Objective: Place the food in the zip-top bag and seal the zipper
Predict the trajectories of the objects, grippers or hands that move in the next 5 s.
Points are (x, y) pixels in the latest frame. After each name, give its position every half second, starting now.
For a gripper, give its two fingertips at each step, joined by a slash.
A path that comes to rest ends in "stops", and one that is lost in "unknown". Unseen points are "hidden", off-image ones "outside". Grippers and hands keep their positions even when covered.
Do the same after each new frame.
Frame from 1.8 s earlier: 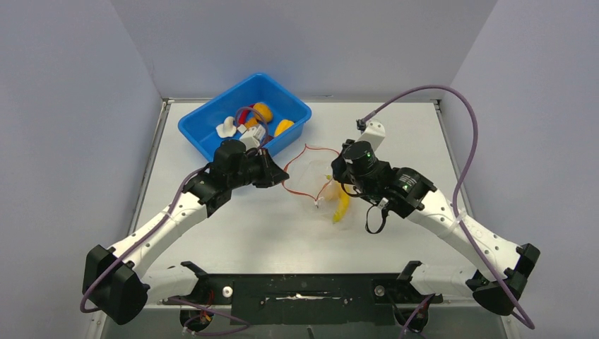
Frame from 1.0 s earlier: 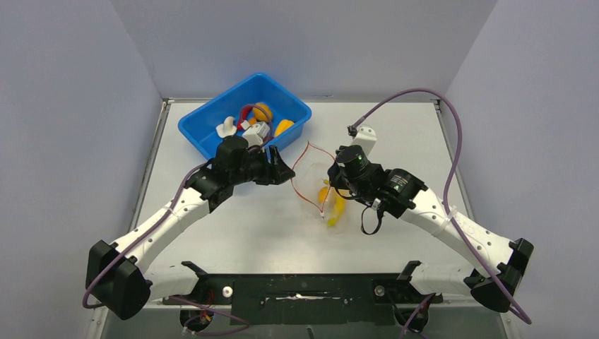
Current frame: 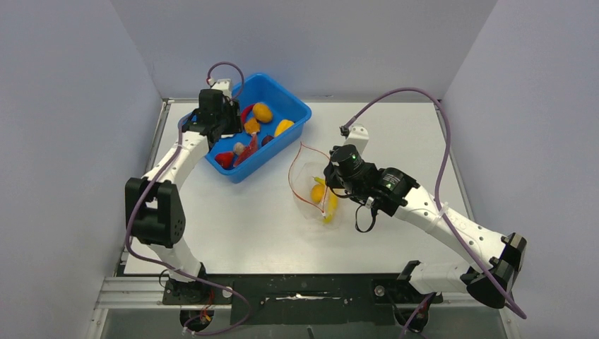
red chili pepper: (244, 114) (244, 114) (244, 114) (245, 113) (244, 109) (241, 112) (242, 120) (251, 134) (271, 153) (278, 158) (285, 162)
robot's left gripper: (230, 124)/(240, 124) (232, 123)/(242, 123) (235, 121)/(243, 121) (238, 125)/(243, 125) (237, 125)/(242, 125) (231, 128)/(237, 127) (231, 142)/(237, 141) (238, 156)/(243, 156) (252, 172)/(256, 173) (259, 175)/(264, 177) (263, 178)/(268, 180)
robot's right gripper: (326, 171)/(328, 171) (325, 172)/(327, 173) (321, 171)/(323, 172) (319, 172)/(321, 172) (319, 169)/(321, 169) (318, 169)/(321, 169) (315, 170)/(317, 171) (317, 171)/(319, 171) (317, 166)/(319, 166) (315, 164)/(317, 164) (313, 162)/(315, 162)

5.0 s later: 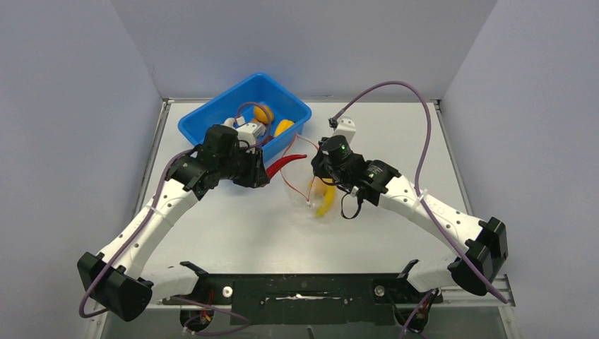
clear zip-top bag with red zipper: (310, 177) (312, 180) (314, 183) (311, 183) (306, 182) (306, 182) (308, 178) (321, 181) (329, 184) stops
yellow banana: (327, 197) (328, 203) (329, 209) (316, 210) (316, 209) (317, 207) (321, 200) (335, 201) (342, 203) (344, 208) (344, 208)
small round orange fruit: (317, 187) (321, 192) (325, 197) (316, 198) (313, 197) (313, 195) (314, 191) (328, 192) (334, 194) stops
red chili pepper: (285, 162) (292, 164) (300, 165) (304, 161) (301, 179) (298, 192) (305, 188) (319, 190) (325, 191) (325, 197) (325, 197)
robot's left gripper: (263, 178)/(268, 180) (273, 178)/(278, 180) (278, 178)/(285, 179) (285, 174)/(292, 175) (290, 180)/(300, 181) (287, 178)/(299, 180) (281, 170)/(294, 171) (283, 163)/(296, 165) (253, 149)/(269, 149) (237, 136)/(254, 134) (242, 118)/(260, 115)
robot's right gripper: (313, 162)/(315, 162) (309, 166)/(311, 166) (306, 167)/(308, 167) (301, 169)/(303, 169) (299, 169)/(301, 169) (302, 169)/(304, 170) (314, 168)/(316, 168) (327, 167)/(329, 167) (340, 174)/(342, 174) (335, 180)/(337, 180) (335, 178)/(337, 178)

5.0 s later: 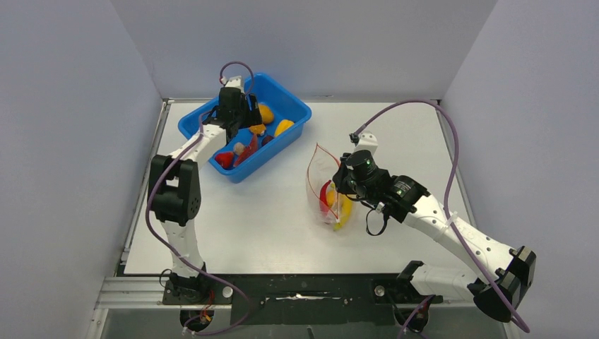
clear zip-top bag with red zipper: (329, 188) (328, 187) (328, 187) (330, 186) (331, 185) (332, 185) (328, 186) (321, 185) (315, 184) (310, 183) (303, 181)
yellow banana: (344, 208) (344, 208) (344, 208) (344, 207) (344, 207) (345, 206) (344, 206) (337, 205) (333, 203) (328, 203) (320, 202)
small round orange fruit: (335, 199) (335, 199) (335, 199) (335, 198) (335, 197) (336, 197) (335, 197) (329, 196) (325, 195) (320, 194) (312, 194)
red chili pepper: (325, 197) (325, 199) (325, 199) (325, 198) (326, 198) (326, 197) (325, 198) (318, 198) (313, 197) (308, 197) (301, 197)
oval orange-yellow mango: (263, 112) (264, 114) (264, 114) (263, 115) (262, 117) (259, 117) (251, 128) (256, 140) (272, 155) (285, 164) (286, 166)
robot's left gripper: (242, 119)/(259, 116) (250, 110)/(267, 106) (253, 113)/(269, 109) (255, 114)/(268, 111) (255, 116)/(268, 113) (250, 117)/(263, 113) (242, 127)/(256, 124) (244, 140)/(258, 138) (258, 152)/(269, 150) (278, 163)/(287, 161) (279, 165)/(289, 163)
robot's right gripper: (335, 178)/(337, 178) (336, 176)/(338, 176) (336, 176)/(338, 176) (339, 174)/(341, 175) (340, 173)/(342, 173) (340, 174)/(342, 175) (333, 173)/(335, 173) (328, 172)/(329, 172) (317, 169)/(319, 170) (309, 169)/(311, 169) (303, 167)/(305, 167)

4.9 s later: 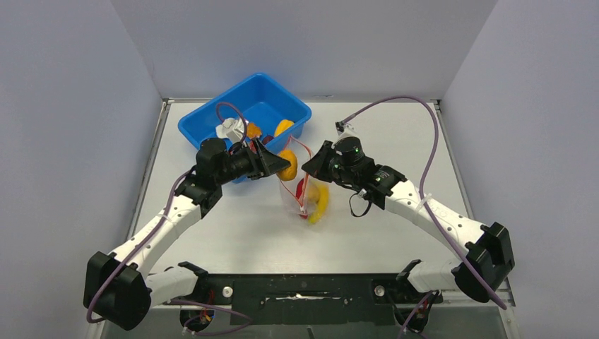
oval orange-yellow mango: (286, 165) (284, 171) (287, 181) (292, 194) (292, 193) (292, 192) (297, 192) (301, 192) stops
robot's left gripper: (280, 164)/(289, 162) (277, 170)/(288, 167) (275, 174)/(288, 171) (271, 167)/(286, 165) (263, 168)/(273, 167) (279, 166)/(279, 166) (282, 164)/(282, 163) (278, 166)/(284, 165) (245, 144)/(263, 144) (225, 130)/(238, 131) (218, 124)/(229, 125)
robot's right gripper: (304, 167)/(305, 167) (300, 167)/(302, 168) (300, 167)/(302, 168) (301, 167)/(302, 168) (302, 166)/(304, 167) (306, 166)/(308, 167) (322, 158)/(324, 159) (322, 168)/(323, 168) stops

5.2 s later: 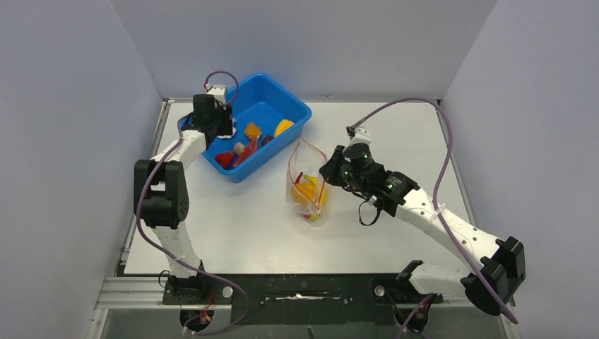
clear zip-top bag with red zipper: (308, 181) (309, 182) (309, 182) (309, 182) (309, 182) (323, 180) (326, 182) (321, 186) stops
yellow banana: (320, 198) (320, 198) (320, 198) (320, 198) (320, 198) (340, 199) (347, 202) (343, 206) stops
small round orange fruit: (312, 192) (312, 192) (312, 192) (312, 192) (312, 192) (331, 193) (338, 195) (334, 198) stops
red chili pepper: (300, 194) (300, 194) (300, 194) (300, 194) (300, 194) (321, 194) (328, 198) (325, 203) stops
oval orange-yellow mango: (302, 193) (302, 193) (302, 193) (302, 193) (302, 193) (321, 196) (326, 199) (320, 202) (317, 203) stops
white mushroom: (226, 128) (226, 128) (226, 129) (228, 129) (231, 128) (234, 127) (245, 134) (261, 146) (277, 158) (297, 168) (298, 177)
robot's left gripper: (219, 125)/(230, 126) (219, 124)/(230, 125) (221, 121)/(232, 123) (228, 122)/(233, 123) (230, 122)/(234, 122) (231, 117)/(235, 117) (236, 125)/(240, 125) (258, 139)/(261, 139) (276, 153)/(278, 153) (293, 162)/(296, 161) (294, 170)/(297, 170)
robot's right gripper: (322, 170)/(323, 170) (323, 171)/(325, 172) (324, 171)/(326, 172) (325, 171)/(327, 171) (324, 171)/(326, 171) (330, 167)/(332, 167) (335, 171)/(337, 172) (319, 169)/(320, 170) (312, 169)/(314, 170) stops

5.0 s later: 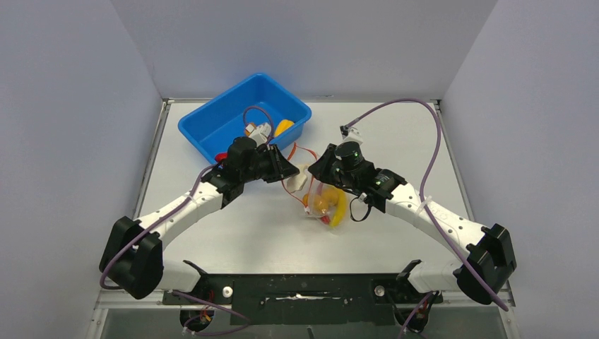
white mushroom: (298, 177) (299, 182) (300, 185) (308, 186) stops
robot's left gripper: (294, 170)/(298, 170) (298, 173)/(301, 172) (297, 168)/(307, 167) (290, 160)/(303, 161) (250, 136)/(264, 135) (241, 134)/(256, 132) (249, 130)/(258, 130) (252, 138)/(257, 138) (251, 136)/(253, 136) (244, 123)/(247, 123) (239, 113)/(241, 113)
robot's right gripper: (310, 169)/(312, 169) (308, 169)/(310, 169) (309, 168)/(310, 169) (313, 169)/(315, 170) (322, 172)/(324, 172) stops

